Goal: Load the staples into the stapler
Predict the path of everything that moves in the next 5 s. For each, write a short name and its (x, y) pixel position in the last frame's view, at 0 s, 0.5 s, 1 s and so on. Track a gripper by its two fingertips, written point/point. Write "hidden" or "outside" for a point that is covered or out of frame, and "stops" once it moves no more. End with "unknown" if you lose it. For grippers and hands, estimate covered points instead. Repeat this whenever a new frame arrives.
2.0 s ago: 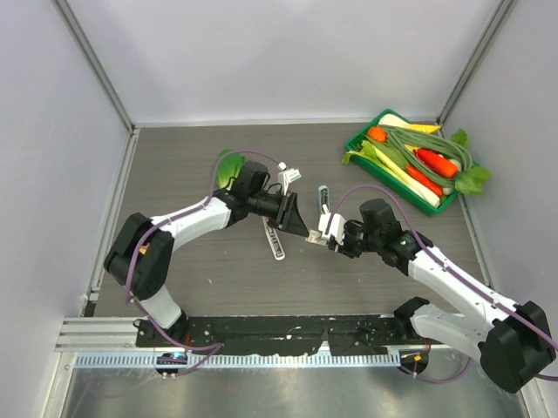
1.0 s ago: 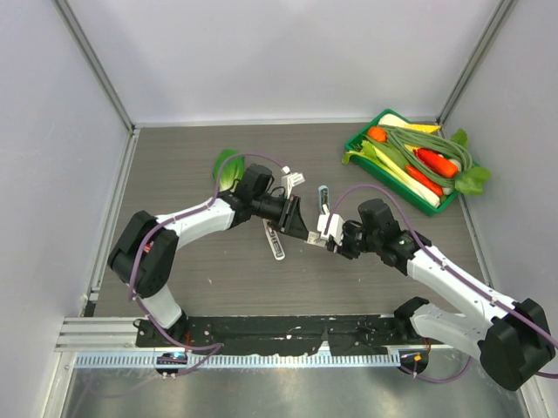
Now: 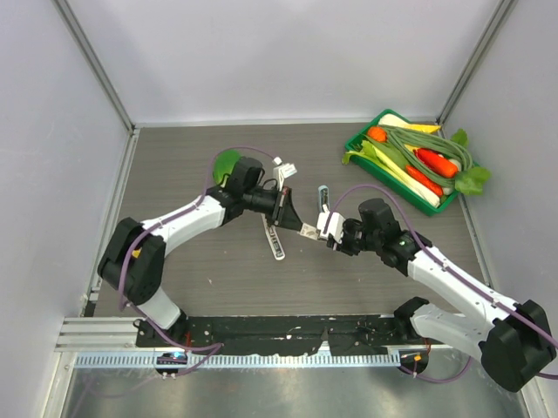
white staple box sleeve: (310, 232) (284, 209) (213, 229) (185, 253) stops
grey staple box tray: (321, 236) (320, 236) (320, 245) (317, 260) (315, 262) (315, 267) (315, 268) (317, 267) (316, 267) hidden hidden
robot's left gripper: (304, 228)/(304, 228) (279, 207)/(279, 207) (208, 226)/(210, 227) (191, 232)/(205, 241) (181, 211)/(202, 220) stops
robot's right gripper: (329, 243)/(331, 234) (330, 244)/(332, 235) (329, 253)/(331, 244) (327, 268)/(328, 260) (325, 267)/(325, 259) (327, 272)/(326, 262) (326, 265)/(325, 249) (318, 260)/(319, 247) (315, 269)/(317, 259) (330, 288)/(332, 280) (322, 273)/(324, 263)

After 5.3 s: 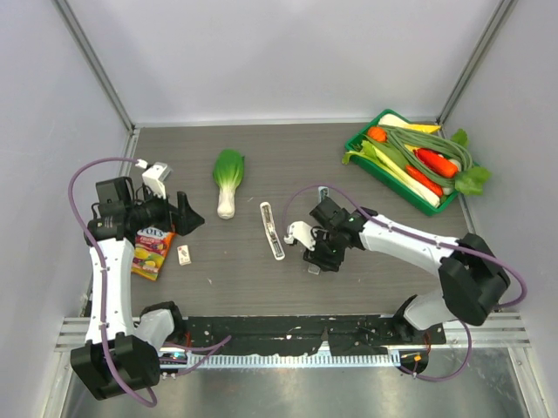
robot's right gripper: (324, 270)/(326, 257) (317, 264)/(319, 249) (313, 267)/(315, 251) (314, 268)/(315, 251) (314, 268)/(315, 252) (314, 266)/(315, 255) (315, 262)/(316, 252) (326, 259)/(328, 245) (320, 263)/(322, 251) (317, 267)/(320, 256) (316, 269)/(318, 260)

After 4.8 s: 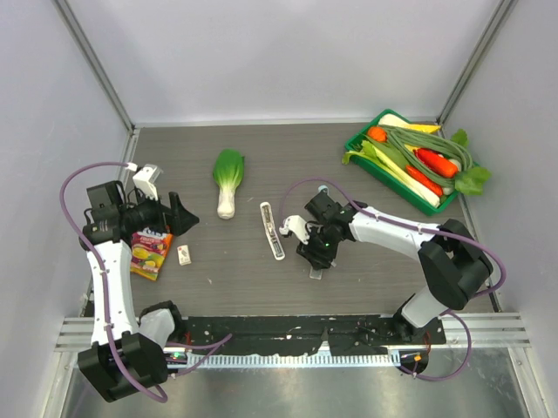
robot's right gripper: (316, 269)/(318, 258) (316, 270)/(318, 261) (317, 268)/(319, 261) (317, 265)/(317, 261) (317, 261)/(318, 258) (319, 248)/(321, 244) (329, 219)/(331, 216) (335, 222)/(338, 219) (333, 221)/(336, 219) (331, 225)/(334, 223) (332, 225)/(335, 223)

